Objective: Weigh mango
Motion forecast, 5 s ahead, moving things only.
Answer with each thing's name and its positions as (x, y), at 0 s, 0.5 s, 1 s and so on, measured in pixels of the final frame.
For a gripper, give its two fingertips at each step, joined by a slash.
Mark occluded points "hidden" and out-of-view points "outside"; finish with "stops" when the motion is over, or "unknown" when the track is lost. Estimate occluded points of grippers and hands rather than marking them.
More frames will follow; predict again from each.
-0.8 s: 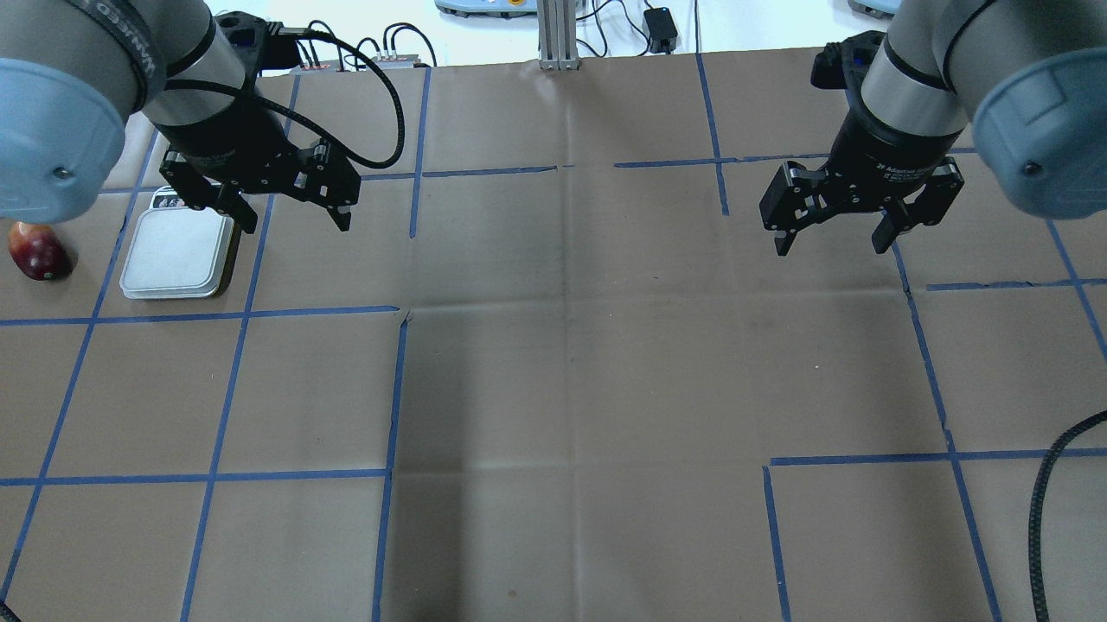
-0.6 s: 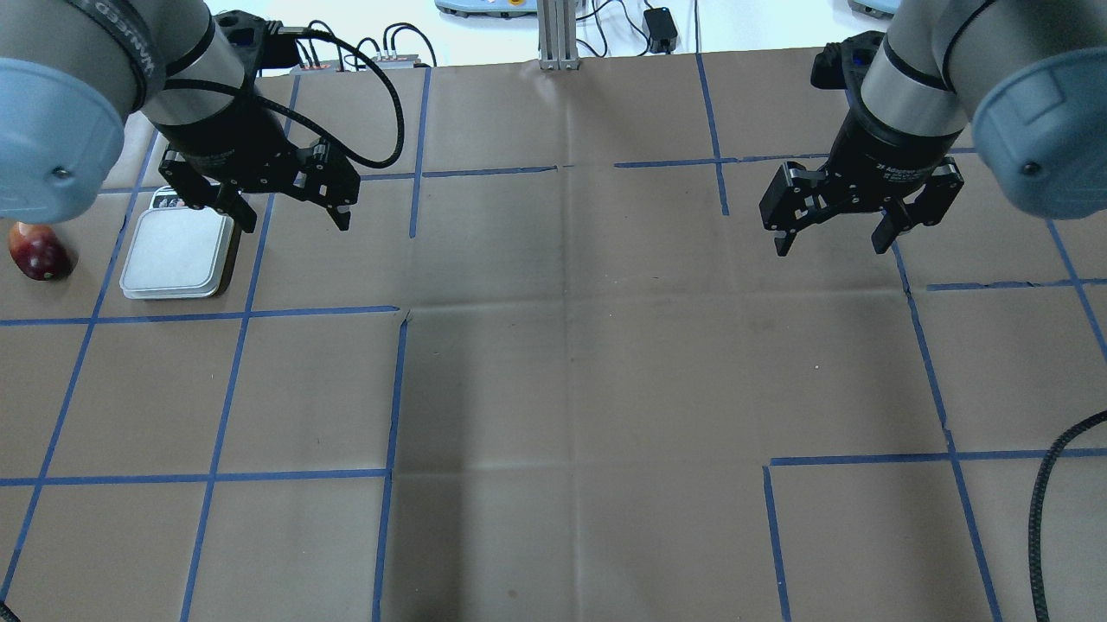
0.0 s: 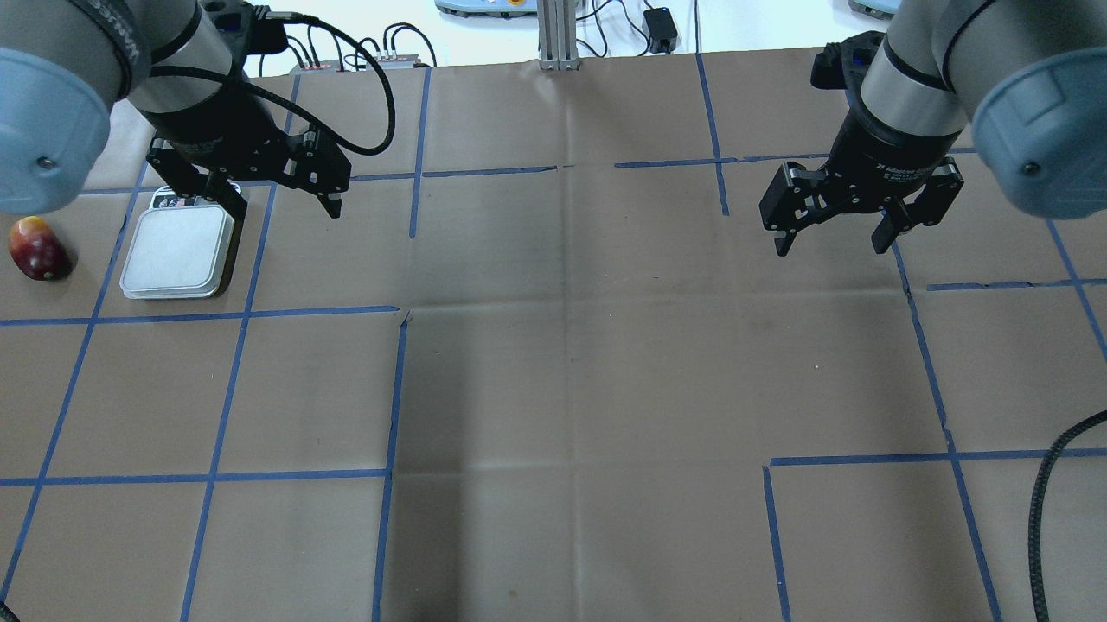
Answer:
red-yellow mango: (38, 249) (38, 249) (38, 249) (38, 249) (38, 249) (38, 249) (41, 250) (19, 242) (28, 230) (72, 224) (129, 222)
robot's left gripper: (247, 215)/(333, 212) (120, 200)/(206, 190) outside/(37, 184) outside outside outside/(43, 227) (20, 256)/(73, 246) (20, 251)/(59, 244) outside/(33, 214) (97, 233)/(139, 228) (152, 234)/(191, 229)

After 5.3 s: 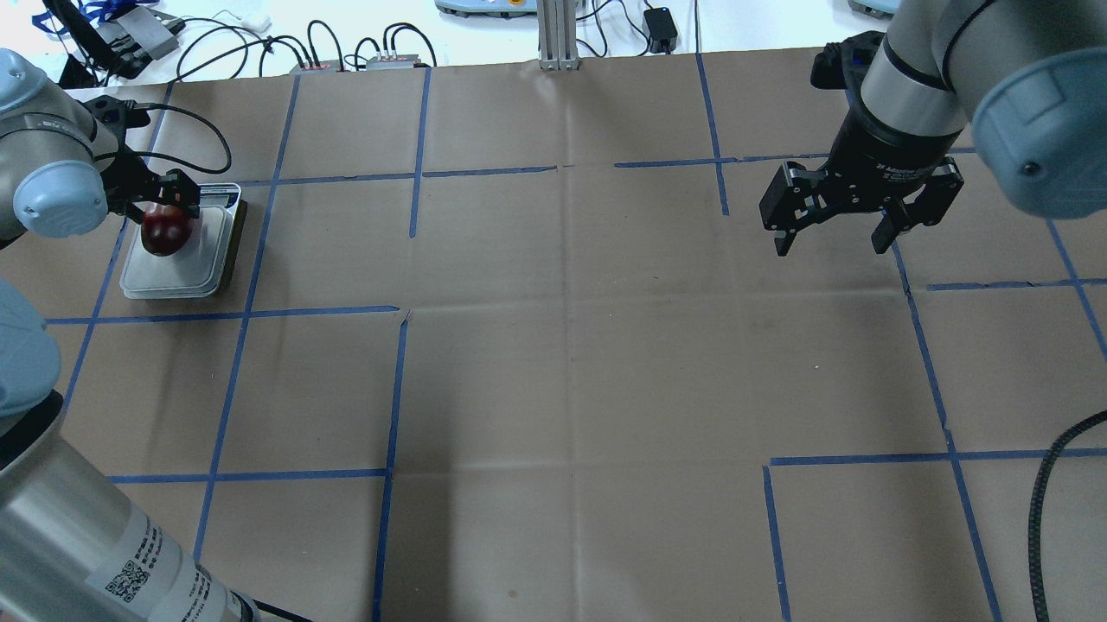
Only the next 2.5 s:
robot's left gripper: (148, 221)/(193, 216) (101, 194)/(166, 185) (127, 191)/(205, 175) (240, 207)/(324, 190) (264, 221)/(350, 206) (262, 218)/(348, 210)

